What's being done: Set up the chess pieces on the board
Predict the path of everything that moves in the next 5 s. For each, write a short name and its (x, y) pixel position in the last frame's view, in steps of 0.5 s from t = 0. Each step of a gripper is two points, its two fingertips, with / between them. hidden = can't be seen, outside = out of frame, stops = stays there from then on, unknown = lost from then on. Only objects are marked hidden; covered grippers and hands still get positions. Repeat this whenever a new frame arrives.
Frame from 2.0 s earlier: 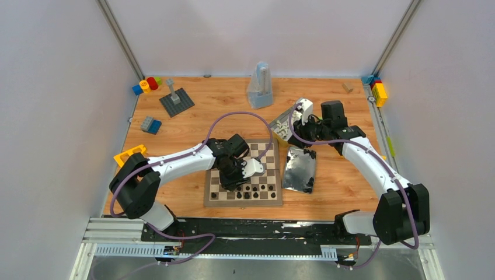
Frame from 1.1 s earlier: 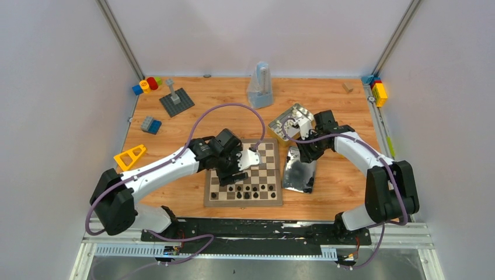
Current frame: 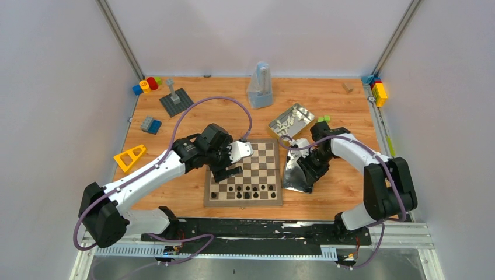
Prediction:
robot's left gripper: (224, 156)/(230, 176) (224, 156)/(230, 176) (224, 155)/(230, 175) (216, 150)/(224, 168) (214, 145)/(224, 163) (215, 146)/(224, 163) (215, 146)/(224, 163) (215, 146)/(224, 163) (219, 143)/(229, 159) (249, 131)/(256, 141) (261, 137)/(266, 141)
robot's right gripper: (308, 185)/(312, 181) (307, 187)/(310, 184) (305, 183)/(307, 181) (300, 177)/(300, 177) (299, 164)/(302, 161) (303, 158)/(308, 153) (305, 157)/(308, 154) (305, 157)/(308, 155) (299, 152)/(302, 150) (274, 149)/(275, 146) (268, 148)/(270, 145)

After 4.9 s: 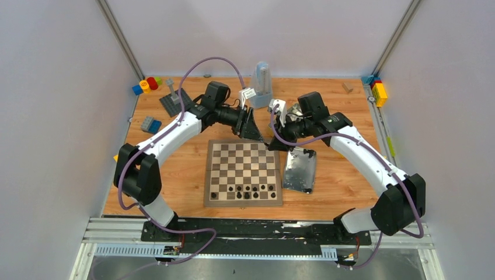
black chess piece: (267, 144) (267, 144) (267, 144) (265, 145) (261, 147) (252, 150) hidden hidden hidden hidden hidden
robot's left gripper: (260, 137)/(265, 140) (266, 141)/(268, 142) (268, 143)/(270, 144) (269, 143)/(269, 144) (268, 144)/(269, 144) (252, 148)/(253, 148) (233, 182)/(233, 183) (231, 191)/(231, 192) (231, 193)/(231, 194) stops
robot's right gripper: (269, 148)/(270, 145) (268, 148)/(269, 145) (268, 148)/(269, 145) (269, 147)/(270, 144) (269, 148)/(271, 141) (279, 156)/(284, 143) (286, 160)/(292, 150) (290, 160)/(296, 151) stops

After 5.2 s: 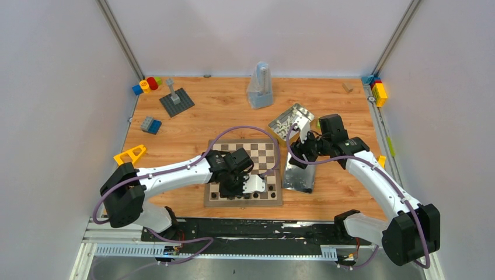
robot's left gripper: (232, 192)/(232, 198) (232, 177)/(231, 194) (230, 166)/(231, 185) (230, 164)/(231, 184) (228, 161)/(231, 180) (228, 159)/(231, 178) stops
robot's right gripper: (290, 162)/(296, 152) (296, 162)/(304, 155) (306, 157)/(312, 152) (309, 158)/(312, 155) (308, 157)/(309, 157) (304, 152)/(308, 150) (307, 155)/(311, 153) stops

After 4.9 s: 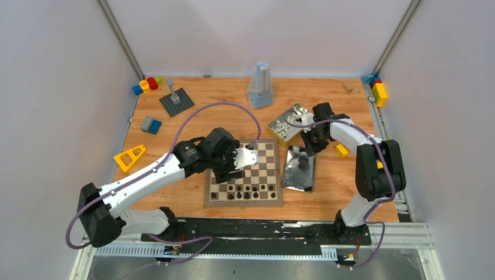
robot's left gripper: (229, 157)/(232, 176) (214, 145)/(223, 160) (189, 134)/(203, 146) (187, 136)/(201, 147) (187, 136)/(201, 147) (188, 137)/(201, 149) (190, 137)/(203, 148) stops
robot's right gripper: (309, 155)/(310, 155) (288, 159)/(289, 158) (276, 167)/(276, 166) (278, 166)/(278, 165) (276, 167)/(275, 163) (272, 170)/(273, 163) (280, 164)/(283, 158) (274, 163)/(277, 158) (275, 166)/(278, 161) (275, 167)/(277, 163) (268, 167)/(269, 165)

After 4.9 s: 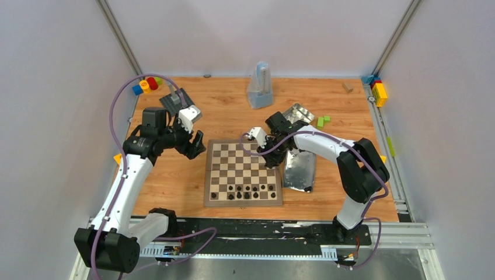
black chess piece: (267, 166) (258, 171) (258, 171) (258, 171) (258, 171) (258, 171) (258, 171) (256, 170) (251, 169) (245, 167) hidden
robot's left gripper: (192, 137)/(205, 148) (196, 140)/(208, 153) (232, 147)/(237, 162) (252, 159)/(258, 172) (258, 160)/(264, 172) (259, 163)/(264, 171) (260, 166)/(264, 172) (257, 163)/(261, 169) (251, 159)/(255, 166) (242, 154)/(248, 161) (245, 159)/(253, 170)
robot's right gripper: (269, 167)/(269, 165) (266, 168)/(267, 166) (278, 154)/(280, 151) (294, 147)/(297, 145) stops

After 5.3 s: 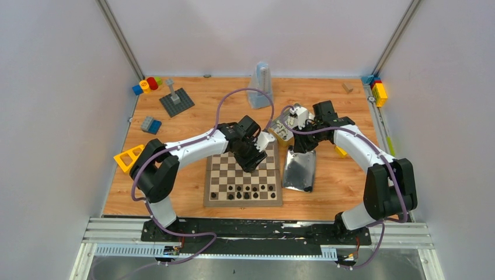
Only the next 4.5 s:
robot's left gripper: (248, 163)/(254, 172) (248, 165)/(252, 172) (248, 168)/(249, 169) (248, 166)/(248, 166) (250, 166)/(250, 166) (250, 166)/(250, 166) (250, 167)/(250, 167) (250, 167)/(250, 167) (249, 166)/(250, 168) (243, 151)/(250, 165)
robot's right gripper: (294, 151)/(297, 149) (294, 151)/(296, 149) (292, 151)/(295, 149) (277, 148)/(279, 146) (262, 159)/(263, 159) (254, 161)/(255, 160) (252, 164)/(253, 164) (251, 165)/(252, 165) (251, 165)/(251, 165) (256, 162)/(257, 161)

